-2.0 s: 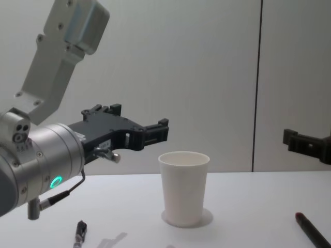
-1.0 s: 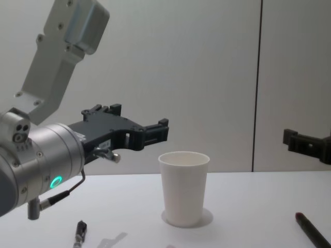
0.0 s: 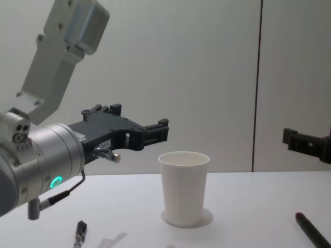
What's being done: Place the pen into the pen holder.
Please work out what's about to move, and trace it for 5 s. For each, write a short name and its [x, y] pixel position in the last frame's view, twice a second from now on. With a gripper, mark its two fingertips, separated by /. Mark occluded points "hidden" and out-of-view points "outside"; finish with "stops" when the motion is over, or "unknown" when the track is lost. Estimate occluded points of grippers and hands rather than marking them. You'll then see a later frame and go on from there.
black marker with red ends: [324, 245] [324, 245] [324, 245] [324, 245] [324, 245] [324, 245] [324, 245] [324, 245] [324, 245] [319, 242] [313, 243]
right gripper: [286, 135]/[330, 130] [283, 142]/[330, 138] [283, 150]/[330, 148] [285, 161]/[330, 160] [290, 175]/[330, 174] [292, 186]/[330, 184] [283, 194]/[328, 193] [278, 204]/[325, 202] [276, 211]/[317, 211] [281, 216]/[299, 215] [283, 219]/[292, 217]

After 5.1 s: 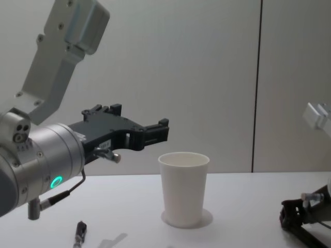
black marker with red ends: [312, 243] [309, 225] [305, 194] [299, 163] [291, 132] [267, 109] [242, 95] [217, 97] [199, 103] [189, 108] [177, 146]
right gripper: [283, 220]/[291, 218] [279, 199]/[287, 197] [276, 166]/[284, 164] [272, 133]/[280, 131] [266, 102]/[276, 98] [245, 79]/[256, 75] [223, 64]/[234, 60] [200, 66]/[211, 62] [185, 72]/[196, 68] [177, 77]/[188, 73] [162, 80]/[182, 76]

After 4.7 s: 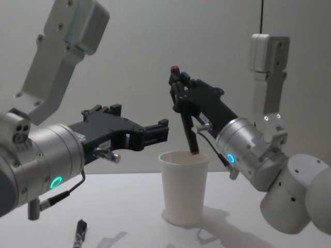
black marker with red ends: [185, 110] [172, 171] [178, 175] [183, 179] [185, 181] stops
left gripper: [165, 123]/[117, 108] [165, 123]/[117, 108] [165, 123]/[117, 108] [165, 123]/[117, 108] [165, 123]/[117, 108] [165, 123]/[117, 108] [165, 123]/[117, 108] [165, 123]/[117, 108] [165, 123]/[117, 108] [160, 128]/[112, 114] [148, 138]/[99, 128]
right gripper: [172, 79]/[184, 75] [155, 81]/[182, 77] [161, 83]/[193, 78] [167, 85]/[205, 79] [186, 87]/[225, 81] [209, 93]/[250, 87] [236, 106]/[279, 99] [262, 125]/[306, 116] [279, 135]/[322, 128] [290, 142]/[330, 135] [292, 143]/[330, 137]

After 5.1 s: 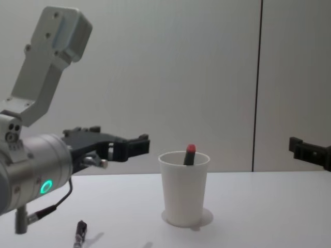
black and silver click pen: [78, 245] [78, 245] [78, 245] [78, 245] [78, 245] [78, 245] [78, 245] [77, 246] [76, 246] [73, 239] [63, 206]
left gripper: [146, 140]/[97, 131] [122, 170]/[73, 164] [103, 197]/[53, 193] [101, 212]/[52, 207] [99, 226]/[50, 220] [97, 239]/[50, 232] [94, 243]/[57, 237] [86, 246]/[70, 243] [81, 247]/[74, 245] [77, 238]/[71, 236] [69, 205]/[62, 203]

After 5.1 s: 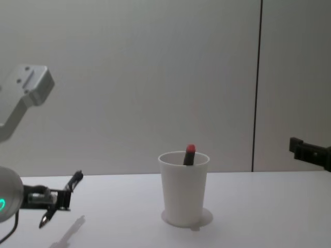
black and silver click pen: [61, 199] [65, 158] [85, 116] [119, 91] [157, 86] [199, 94] [241, 102] [246, 110] [248, 112] stops
left gripper: [67, 199]/[61, 197] [68, 162]/[62, 160] [86, 120]/[79, 118] [118, 98]/[110, 94] [153, 95]/[145, 91] [192, 106]/[184, 100] [231, 118]/[223, 110] [236, 124]/[228, 116] [238, 126]/[230, 119] stops
right gripper: [293, 144]/[330, 137] [293, 144]/[330, 137] [293, 144]/[330, 137] [293, 144]/[330, 137] [293, 144]/[330, 137] [293, 144]/[330, 137] [293, 144]/[330, 137] [293, 144]/[330, 137] [291, 142]/[330, 136] [294, 137]/[330, 134] [300, 128]/[330, 132]

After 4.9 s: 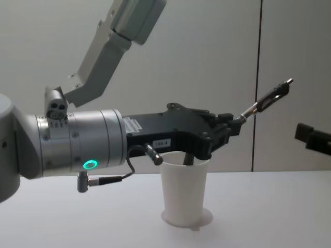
right gripper: [299, 131]/[330, 133] [305, 115]/[330, 127] [309, 100]/[327, 119] [308, 91]/[315, 115] [293, 90]/[294, 117] [274, 90]/[273, 117] [267, 89]/[267, 114] [268, 89]/[267, 107] [269, 90]/[267, 100] [271, 88]/[269, 95] [273, 85]/[270, 92]

